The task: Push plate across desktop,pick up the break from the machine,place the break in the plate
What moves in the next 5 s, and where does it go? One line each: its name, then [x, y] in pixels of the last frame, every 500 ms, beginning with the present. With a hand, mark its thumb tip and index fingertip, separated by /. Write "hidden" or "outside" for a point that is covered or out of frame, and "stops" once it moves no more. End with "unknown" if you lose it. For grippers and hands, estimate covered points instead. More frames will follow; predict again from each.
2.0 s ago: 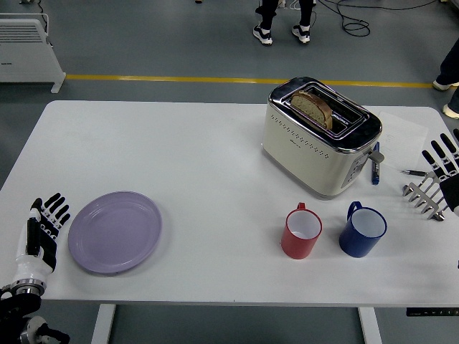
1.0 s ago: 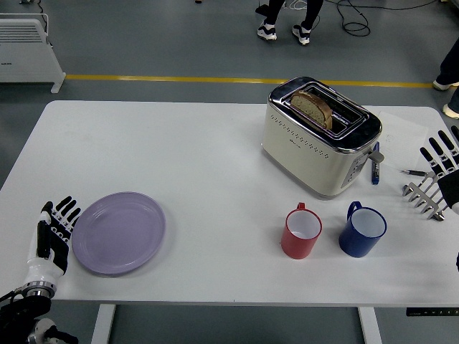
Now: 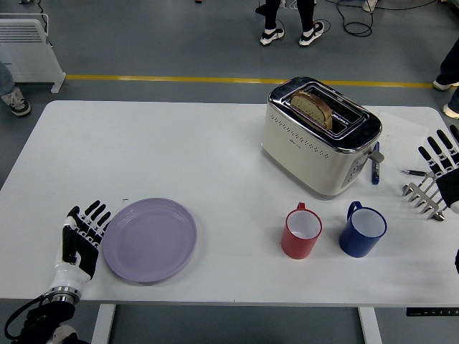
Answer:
purple plate: [149, 240] [167, 245] [184, 251] [194, 255] [202, 258] stops
left robot hand: [77, 208]/[98, 201] [97, 206]/[119, 201] [120, 203]/[142, 199] [131, 197]/[152, 194] [128, 189]/[149, 186] [55, 169]/[78, 161] [18, 168]/[42, 158] [24, 174]/[48, 165] [32, 181]/[56, 173] stops
right robot hand: [458, 143]/[452, 126] [458, 143]/[451, 126] [458, 144]/[449, 129] [458, 143]/[449, 128] [458, 138]/[448, 123] [427, 87]/[417, 62] [302, 92]/[314, 47] [281, 106]/[285, 55] [284, 110]/[289, 68] [303, 112]/[307, 78] [303, 102]/[305, 78]

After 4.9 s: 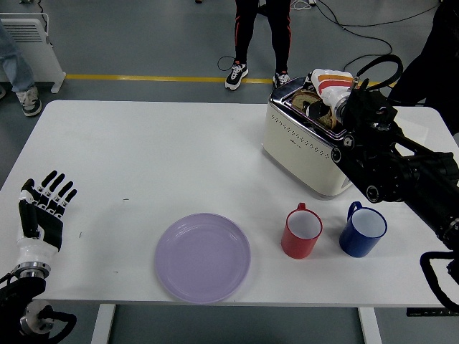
purple plate: [202, 258] [202, 258] [202, 258] [202, 258] [202, 258] [202, 258] [210, 266] [215, 271] stops
slice of bread: [313, 121] [308, 109] [288, 51] [237, 119] [206, 246] [192, 249] [198, 247] [203, 245] stops
left robot hand: [32, 180]/[55, 171] [30, 179]/[54, 171] [28, 179]/[52, 171] [31, 183]/[55, 174] [24, 183]/[49, 174] [4, 181]/[30, 171] [3, 182]/[29, 172] [4, 184]/[29, 174] [5, 184]/[30, 174] [1, 182]/[24, 171] [0, 186]/[14, 171]
right robot hand: [305, 105]/[307, 81] [297, 90]/[299, 68] [275, 28]/[276, 7] [224, 94]/[225, 70] [192, 220]/[193, 199] [181, 224]/[184, 204] [188, 223]/[188, 204] [190, 223]/[185, 198] [180, 211]/[170, 170] [183, 131]/[171, 84] [363, 49]/[350, 24]

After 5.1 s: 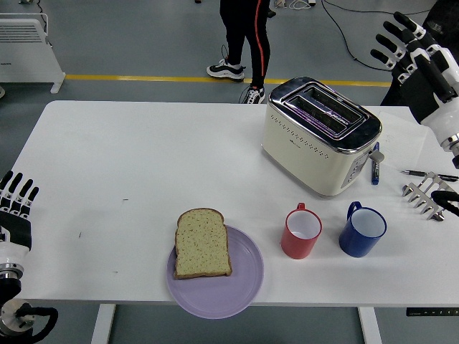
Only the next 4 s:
left robot hand: [0, 188]/[11, 171] [0, 190]/[8, 175] [0, 194]/[8, 179] [0, 195]/[6, 181] [0, 194]/[2, 178] [0, 195]/[5, 179] [0, 197]/[3, 182] [0, 198]/[1, 182] [0, 192]/[7, 176]
right robot hand: [407, 34]/[394, 14] [450, 104]/[436, 90] [458, 141]/[449, 125] [458, 158]/[455, 140] [458, 163]/[458, 146] [458, 168]/[453, 152] [458, 168]/[451, 152] [458, 167]/[449, 151] [458, 164]/[451, 148]

